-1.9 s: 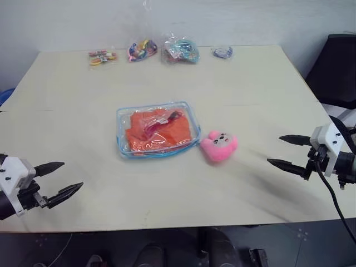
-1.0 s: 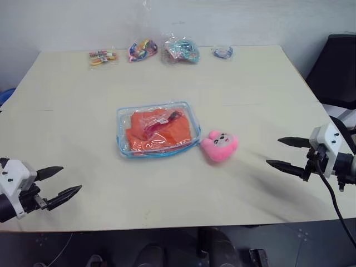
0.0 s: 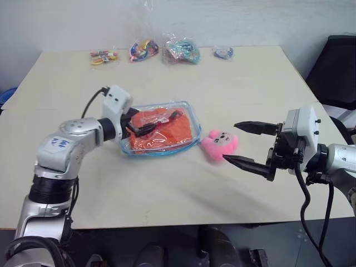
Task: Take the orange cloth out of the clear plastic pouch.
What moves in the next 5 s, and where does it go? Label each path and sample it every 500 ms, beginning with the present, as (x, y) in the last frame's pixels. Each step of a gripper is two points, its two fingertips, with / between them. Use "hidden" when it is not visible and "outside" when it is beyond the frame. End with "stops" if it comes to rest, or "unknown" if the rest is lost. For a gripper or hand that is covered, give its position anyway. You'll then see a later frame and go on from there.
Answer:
clear plastic pouch with blue trim: (159, 130) (160, 129) (161, 128) (161, 128) (161, 128) (161, 128) (159, 128) (159, 127) (160, 125) (157, 133) (154, 143)
orange cloth: (159, 130) (160, 129) (162, 129) (162, 129) (162, 129) (162, 129) (160, 128) (159, 128) (160, 125) (159, 133) (156, 143)
red lanyard in clear wrapper: (161, 122) (164, 121) (168, 120) (83, 119) (52, 142) (51, 148) stops
left gripper: (139, 111)/(156, 125) (152, 117)/(161, 125) (165, 124)/(165, 126) (81, 126)/(82, 129) (54, 147)/(56, 150) (32, 125)/(50, 131) (96, 126)/(107, 147) (132, 132)/(136, 158) (140, 141)/(141, 149) (136, 151)/(136, 156) (130, 160)/(129, 168)
right gripper: (234, 125)/(222, 156) (234, 129)/(222, 160) (234, 133)/(221, 164) (224, 138)/(218, 171) (217, 140)/(215, 173) (217, 140)/(216, 172) (220, 142)/(217, 174) (226, 143)/(219, 175) (227, 144)/(219, 175) (228, 147)/(221, 179) (228, 152)/(224, 185)

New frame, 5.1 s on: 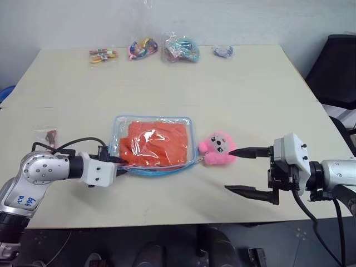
clear plastic pouch with blue trim: (153, 145) (152, 146) (151, 146) (149, 146) (148, 146) (149, 147) (149, 147) (149, 147) (149, 147) (146, 144) (144, 144)
orange cloth: (155, 145) (154, 145) (153, 145) (150, 146) (149, 146) (150, 146) (150, 147) (150, 147) (150, 147) (147, 144) (146, 144)
pink plush toy: (217, 149) (216, 149) (214, 149) (212, 152) (206, 162) (190, 175) (179, 185) (181, 184) (181, 183) (175, 179) (175, 181)
left gripper: (128, 162)/(128, 171) (138, 151)/(140, 179) (140, 136)/(145, 165) (142, 134)/(147, 162) (143, 135)/(149, 163) (145, 139)/(150, 167) (147, 147)/(152, 175) (174, 157)/(179, 181) (178, 164)/(182, 180) (174, 166)/(175, 170) (173, 170)/(175, 174)
right gripper: (228, 153)/(224, 186) (233, 135)/(221, 159) (229, 138)/(215, 147) (221, 144)/(215, 147) (213, 156)/(208, 161) (193, 166)/(189, 176) (178, 172)/(177, 193) (190, 165)/(191, 190) (212, 150)/(212, 174) (190, 146)/(192, 166) (180, 145)/(182, 161)

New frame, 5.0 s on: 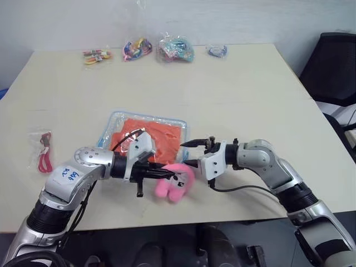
clear plastic pouch with blue trim: (144, 144) (142, 143) (145, 143) (164, 141) (171, 143) (173, 143) (175, 143) (177, 143) (179, 143) (181, 142) (188, 142)
orange cloth: (146, 144) (145, 143) (148, 143) (164, 141) (172, 142) (174, 143) (176, 143) (178, 143) (180, 143) (182, 142) (189, 141)
pink plush toy: (175, 181) (175, 181) (172, 177) (147, 176) (101, 162) (99, 159) (104, 161) (110, 160) (112, 161) (114, 161) (127, 162)
left gripper: (173, 170)/(175, 174) (174, 169)/(176, 173) (169, 166)/(171, 170) (142, 166)/(144, 169) (95, 154)/(97, 156) (89, 142)/(94, 151) (90, 132)/(99, 149) (103, 116)/(112, 142) (124, 125)/(128, 150) (145, 133)/(143, 158) (156, 153)/(155, 160)
right gripper: (180, 145)/(182, 161) (177, 156)/(179, 160) (184, 156)/(185, 159) (201, 156)/(203, 159) (214, 155)/(215, 158) (217, 153)/(218, 166) (222, 151)/(222, 175) (224, 150)/(220, 183) (222, 147)/(214, 177) (220, 144)/(209, 172) (220, 149)/(208, 176)

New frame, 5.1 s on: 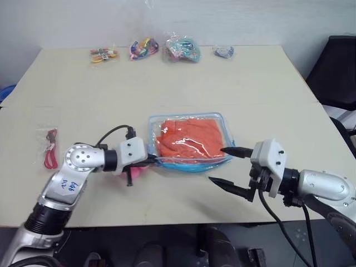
clear plastic pouch with blue trim: (190, 142) (195, 136) (195, 136) (194, 136) (194, 136) (194, 137) (193, 138) (192, 136) (191, 134) (191, 133) (194, 132)
pink plush toy: (129, 162) (144, 164) (143, 163) (143, 163) (143, 163) (143, 163) (143, 164) (144, 164) (144, 165) stops
left gripper: (158, 157)/(158, 160) (170, 153)/(170, 156) (169, 152)/(169, 155) (169, 152)/(169, 155) (169, 152)/(169, 155) (169, 152)/(169, 155) (170, 153)/(170, 156) stops
right gripper: (220, 150)/(208, 177) (215, 157)/(212, 162) (216, 149)/(207, 165) (210, 150)/(206, 156) (212, 148)/(204, 160) (208, 149)/(204, 162) (210, 144)/(201, 164) (204, 140)/(197, 158) (199, 137)/(192, 153) (195, 139)/(192, 150) (197, 150)/(198, 152)

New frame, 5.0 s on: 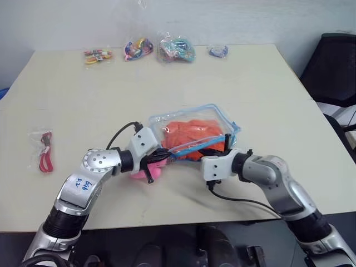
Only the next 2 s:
clear plastic pouch with blue trim: (194, 132) (196, 129) (191, 132) (191, 134) (196, 142)
orange cloth: (194, 140) (212, 152) (255, 159) (282, 135) (290, 139)
pink plush toy: (147, 164) (146, 159) (141, 159) (141, 162) (141, 165)
left gripper: (172, 151)/(172, 154) (169, 146)/(169, 149) (160, 147)/(161, 150) (158, 151)/(159, 156) (151, 155)/(152, 177)
right gripper: (197, 150)/(198, 152) (223, 152)/(227, 160) (273, 135)/(272, 140) (289, 143)/(287, 148) (307, 149)/(295, 167)

